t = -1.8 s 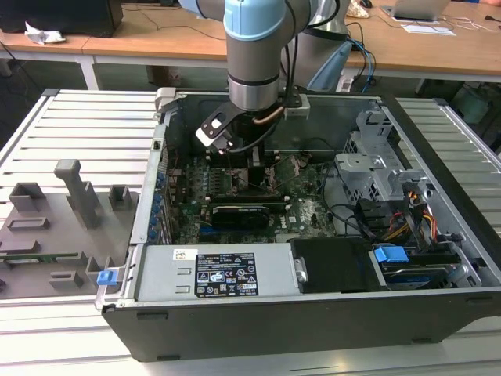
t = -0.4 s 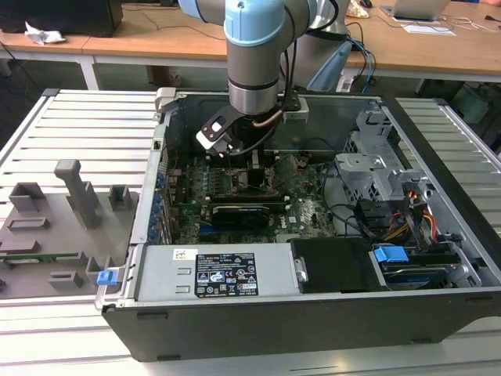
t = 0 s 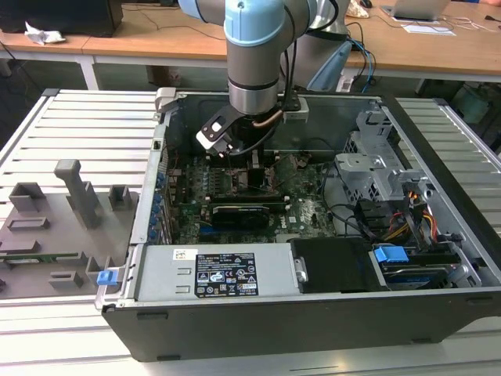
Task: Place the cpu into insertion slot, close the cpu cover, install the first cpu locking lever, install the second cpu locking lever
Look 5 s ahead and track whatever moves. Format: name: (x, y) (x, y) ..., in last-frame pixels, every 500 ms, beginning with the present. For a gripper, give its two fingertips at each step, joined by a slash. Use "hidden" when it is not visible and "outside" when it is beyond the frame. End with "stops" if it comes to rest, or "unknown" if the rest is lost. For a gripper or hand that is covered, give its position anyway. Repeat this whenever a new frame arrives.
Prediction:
gripper: (254, 192)/(253, 174) (254, 192)/(252, 174) (254, 191)/(253, 173) (255, 189)/(253, 170) (254, 184)/(253, 176) (254, 180)/(254, 179) stops

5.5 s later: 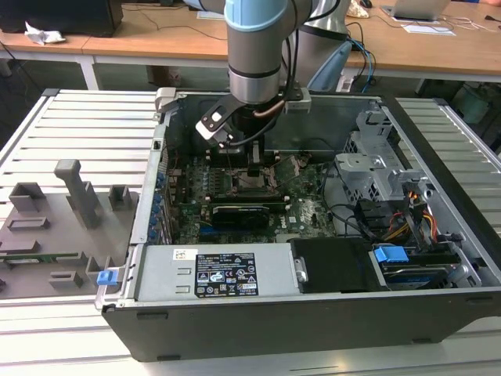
gripper: (254, 177)/(254, 177) (254, 177)/(254, 177) (254, 175)/(254, 175) (254, 174)/(254, 174) (254, 172)/(254, 171) (255, 168)/(255, 168) stops

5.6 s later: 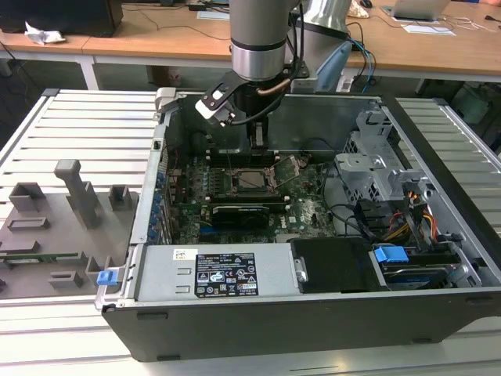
gripper: (256, 164)/(256, 164) (258, 164)/(258, 163) (259, 163)/(259, 163) (260, 163)/(260, 163) (262, 163)/(262, 163) (264, 162)/(264, 162) (264, 161)/(264, 161) (268, 161)/(267, 160) (271, 161)/(271, 160) (274, 161)/(274, 160) (278, 161)/(278, 160)

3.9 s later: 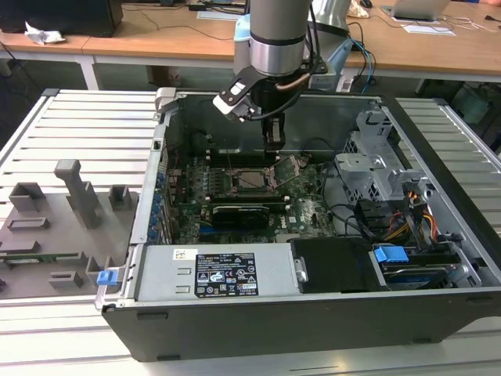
gripper: (270, 161)/(270, 160) (274, 161)/(274, 160) (277, 161)/(277, 160) (280, 161)/(280, 160) (283, 161)/(283, 160) (286, 161)/(286, 160) (289, 161)/(289, 160) (292, 161)/(292, 160) (296, 160)/(296, 160) (299, 160)/(299, 160) (302, 160)/(302, 160)

